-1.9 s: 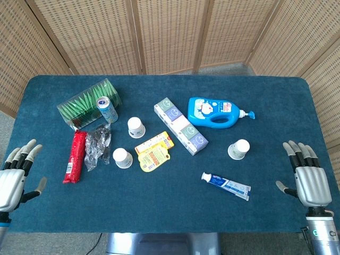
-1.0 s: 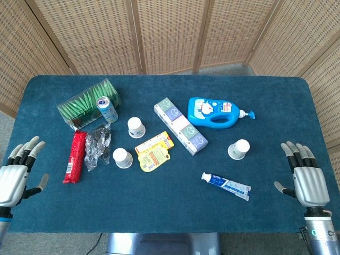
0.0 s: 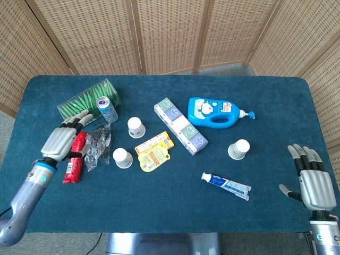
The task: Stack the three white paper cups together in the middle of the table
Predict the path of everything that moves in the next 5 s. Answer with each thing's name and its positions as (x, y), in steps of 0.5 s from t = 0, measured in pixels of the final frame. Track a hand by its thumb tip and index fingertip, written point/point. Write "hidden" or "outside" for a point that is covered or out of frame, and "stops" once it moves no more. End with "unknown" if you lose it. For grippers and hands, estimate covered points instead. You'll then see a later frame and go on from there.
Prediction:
white paper cup: (137, 127) (137, 127) (137, 127) (137, 127) (137, 128) (138, 128) (135, 126) (129, 131) (122, 142) (119, 150) (119, 157)
left robot hand: (89, 145)/(92, 116) (114, 139)/(120, 113) (130, 138)/(135, 114) (133, 137)/(139, 114) (134, 137)/(140, 116) (135, 137)/(142, 117) (132, 134)/(139, 115) (125, 138)/(134, 121) (118, 148)/(128, 131) (114, 155)/(124, 139) (113, 162)/(124, 145)
right robot hand: (280, 185)/(289, 147) (283, 185)/(293, 146) (288, 186)/(300, 147) (290, 186)/(302, 148) (291, 187)/(304, 148) (291, 187)/(304, 148) (288, 186)/(300, 147) (285, 185)/(296, 146) (282, 186)/(293, 147) stops

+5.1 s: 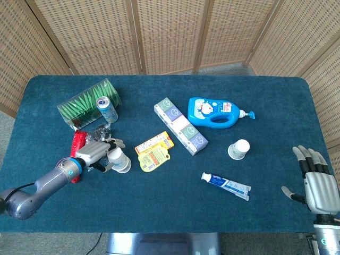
white paper cup: (119, 160) (121, 162) (122, 163) (122, 163) (118, 165) (125, 164) (145, 162) (163, 163) (175, 165) (180, 161) (180, 158)
white paper cup: (121, 163) (122, 163) (122, 163) (122, 163) (119, 165) (126, 165) (145, 163) (163, 164) (175, 166) (180, 162) (180, 159)
left robot hand: (113, 164)/(124, 146) (115, 164)/(127, 141) (117, 163)/(129, 140) (120, 172)/(133, 151) (116, 174)/(130, 158) (125, 172)/(140, 156) (142, 170)/(159, 154) (160, 172)/(177, 156) (172, 174)/(190, 157) (175, 170)/(191, 149) (165, 161)/(180, 138)
right robot hand: (283, 188)/(294, 148) (283, 188)/(295, 148) (285, 188)/(297, 148) (286, 188)/(298, 149) (287, 189)/(300, 149) (287, 189)/(300, 149) (286, 189)/(298, 149) (286, 190)/(298, 150) (289, 190)/(301, 151) (285, 189)/(297, 149) (278, 186)/(286, 145)

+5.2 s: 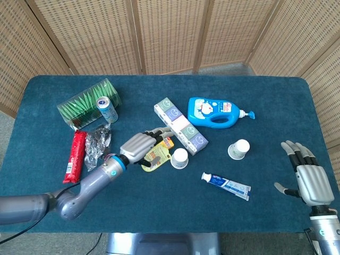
white paper cup: (239, 150) (239, 150) (239, 150) (239, 150) (239, 150) (239, 150) (240, 152) (239, 152) (228, 154) (215, 155) (203, 154)
left robot hand: (159, 158)/(173, 134) (122, 158)/(134, 131) (95, 161)/(105, 131) (86, 162)/(95, 131) (84, 163)/(92, 133) (82, 163)/(90, 133) (83, 164)/(91, 133) (84, 164)/(92, 133) stops
right robot hand: (275, 184)/(282, 143) (257, 177)/(257, 138) (246, 167)/(243, 131) (241, 162)/(237, 128) (239, 161)/(235, 132) (237, 160)/(233, 139) (237, 159)/(235, 145) (236, 160)/(234, 146) (226, 161)/(223, 149) (214, 162)/(209, 149) (201, 162)/(196, 148)

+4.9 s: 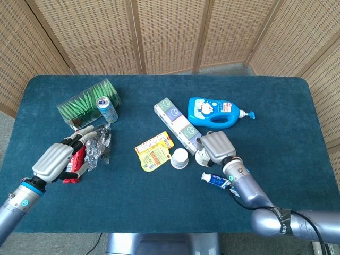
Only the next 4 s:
white paper cup: (205, 155) (192, 154) (186, 154) (181, 155) (180, 155) (180, 158) stops
left robot hand: (88, 164)/(96, 133) (83, 161)/(91, 131) (80, 160)/(87, 129) (77, 159)/(84, 129) (75, 158)/(81, 128) (76, 159)/(82, 129) (76, 160)/(83, 130) (74, 163)/(80, 132) (69, 166)/(74, 135)
right robot hand: (204, 162)/(199, 149) (190, 161)/(185, 147) (183, 160)/(178, 147) (177, 160)/(172, 147) (176, 160)/(171, 147) (178, 165)/(170, 142) (188, 164)/(179, 136) (208, 162)/(198, 129) (221, 157)/(212, 121)

